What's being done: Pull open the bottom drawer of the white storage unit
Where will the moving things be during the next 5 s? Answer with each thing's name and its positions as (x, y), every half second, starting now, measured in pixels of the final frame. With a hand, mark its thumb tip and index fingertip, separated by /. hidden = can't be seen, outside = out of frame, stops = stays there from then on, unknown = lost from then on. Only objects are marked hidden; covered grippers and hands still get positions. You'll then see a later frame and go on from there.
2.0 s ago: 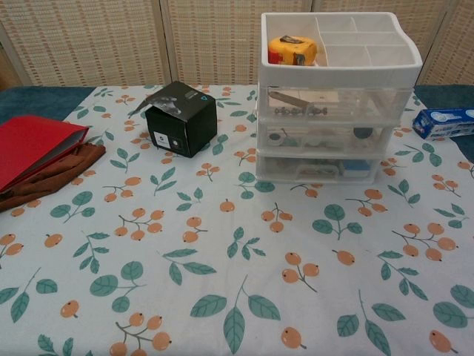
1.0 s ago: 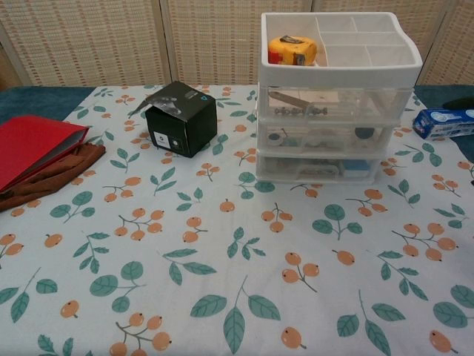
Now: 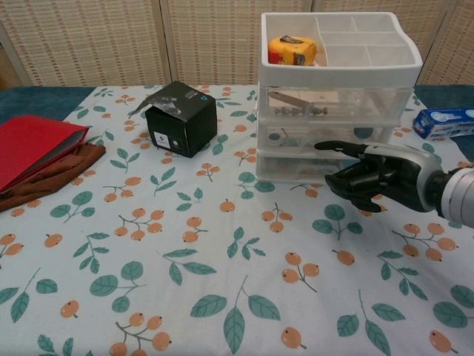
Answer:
clear plastic drawer: (323, 133) (321, 134) (318, 136) (318, 142) (319, 150) (319, 150) (319, 150) (318, 167) (320, 185) stops
small white ball: (314, 139) (312, 139) (308, 142) (308, 148) (307, 156) (307, 156) (306, 157) (303, 174) (306, 196) stops
black and silver robot hand: (352, 201)/(315, 146) (339, 201)/(302, 151) (333, 202)/(293, 155) (336, 212)/(291, 163) (353, 231)/(296, 169) (395, 200)/(324, 136) (413, 200)/(338, 152) (422, 219)/(338, 182) (430, 243)/(343, 198) (397, 225)/(346, 165) (367, 179)/(318, 144)

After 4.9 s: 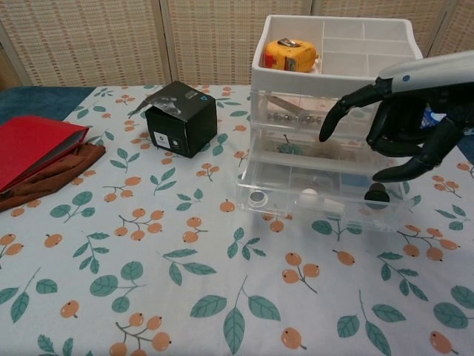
small white ball: (308, 198) (308, 198) (308, 198) (308, 198) (307, 199) (301, 198) (296, 197) stops
black and silver robot hand: (373, 178)/(321, 140) (347, 185)/(306, 161) (332, 192)/(295, 171) (328, 198)/(290, 176) (319, 200)/(285, 177) (314, 199)/(285, 181) (310, 198)/(284, 183) (306, 198)/(282, 185) (304, 197)/(287, 190) stops

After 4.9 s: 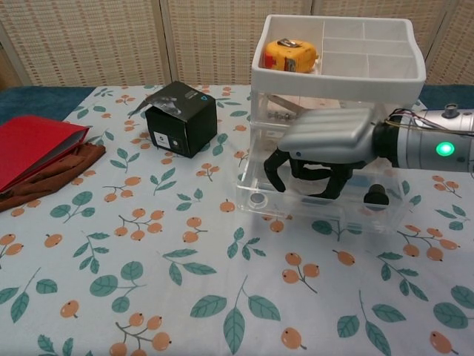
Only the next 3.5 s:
small white ball: (293, 198) (304, 202) (310, 203) (314, 171) (429, 146) (439, 206) (414, 222) (393, 216)
black and silver robot hand: (303, 198)/(283, 191) (316, 204)/(294, 196) (321, 206)/(304, 194) (318, 185)/(308, 160) (426, 164)/(426, 134) (437, 222)/(436, 195) (419, 233)/(410, 210) (434, 200)/(412, 180)

